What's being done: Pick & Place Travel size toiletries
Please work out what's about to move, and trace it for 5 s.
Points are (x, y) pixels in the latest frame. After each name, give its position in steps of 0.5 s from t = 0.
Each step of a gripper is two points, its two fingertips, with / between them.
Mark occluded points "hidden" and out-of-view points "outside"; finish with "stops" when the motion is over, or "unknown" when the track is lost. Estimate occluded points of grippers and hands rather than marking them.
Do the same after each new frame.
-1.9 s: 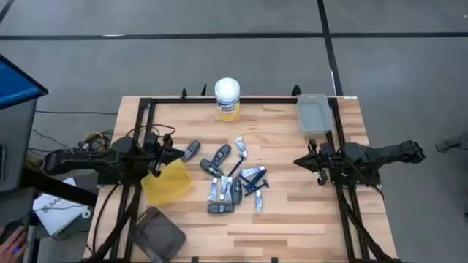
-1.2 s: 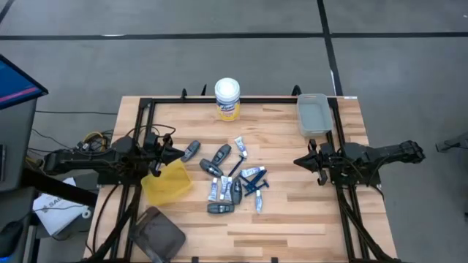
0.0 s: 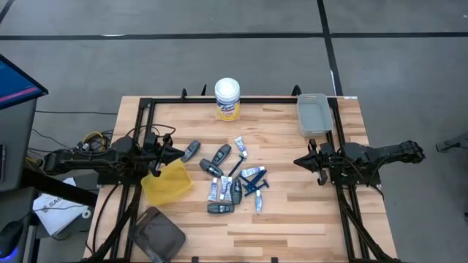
robot's left gripper: (185, 153)/(185, 154) (181, 149)/(181, 150) (172, 133)/(172, 133) (198, 128)/(197, 132) (210, 131)/(214, 137) (200, 134)/(210, 145) (191, 138)/(201, 147) (188, 143)/(198, 152) (185, 150)/(193, 158) (187, 150)/(192, 156) (191, 144)/(196, 149)

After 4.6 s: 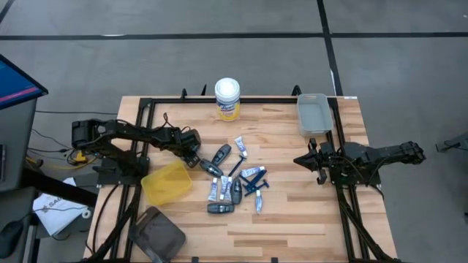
dark gray bottle: (191, 151) (190, 148) (189, 145) (189, 142) (173, 158) (167, 174) (168, 180) (172, 182) stops
robot's left gripper: (187, 150)/(192, 156) (192, 143)/(198, 148) (199, 140)/(204, 145) (186, 144)/(192, 149) (169, 161)/(175, 166) (163, 176)/(168, 182) (164, 178)/(170, 185) (166, 180)/(172, 186) (167, 180)/(174, 187) (169, 178)/(179, 186) (195, 157)/(202, 163)

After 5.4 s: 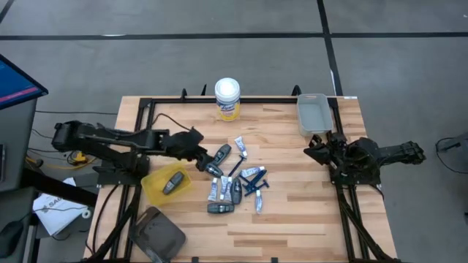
dark gray bottle: (221, 155) (221, 155) (221, 155) (221, 155) (221, 154) (222, 145) (204, 139) (170, 165) (159, 182) stops
robot's left gripper: (208, 151)/(215, 158) (224, 139)/(230, 150) (222, 138)/(230, 150) (220, 146)/(228, 158) (222, 151)/(227, 158) (224, 140)/(229, 147) (209, 130)/(215, 137) (171, 160)/(178, 166) (158, 176)/(165, 181) stops

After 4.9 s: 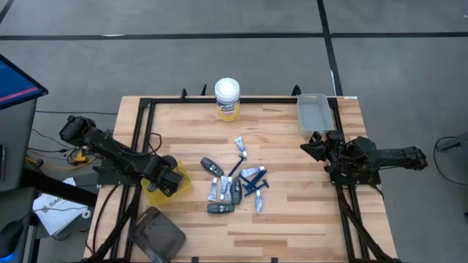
dark gray bottle: (212, 167) (212, 167) (212, 167) (212, 167) (212, 167) (212, 167) (212, 168) (216, 162) (211, 150) (188, 159) (169, 179)
robot's left gripper: (158, 175)/(165, 183) (159, 176)/(169, 186) (192, 163)/(196, 177) (215, 151)/(214, 169) (217, 156)/(213, 172) (214, 160)/(211, 175) (211, 162)/(208, 173) (212, 161)/(210, 170) (211, 145)/(213, 154) (186, 159)/(190, 166) (160, 180)/(168, 184)

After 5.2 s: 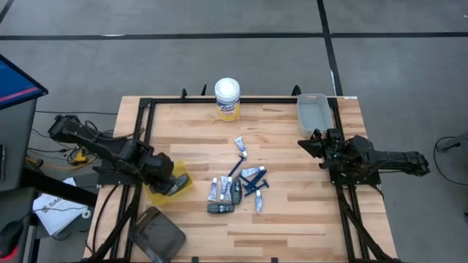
robot's left gripper: (156, 186)/(164, 192) (152, 190)/(160, 197) (154, 190)/(161, 196) (154, 189)/(162, 197) (157, 188)/(167, 196) (200, 172)/(203, 185) (213, 184)/(214, 201) (218, 197)/(221, 214) (222, 199)/(224, 215) (216, 199)/(219, 214) (216, 200)/(218, 209)

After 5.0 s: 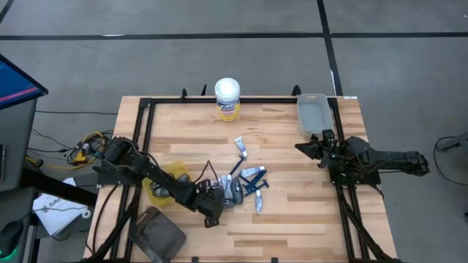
dark gray bottle: (221, 204) (214, 196) (204, 189) (183, 183) (172, 182) stops
robot's left gripper: (216, 200)/(218, 209) (220, 204)/(222, 213) (193, 184)/(198, 192) (167, 176)/(174, 183) (158, 179)/(166, 186) (164, 172)/(174, 180) (179, 169)/(191, 177) (239, 172)/(242, 188) (248, 176)/(249, 193) (245, 185)/(246, 202) (236, 185)/(238, 200)

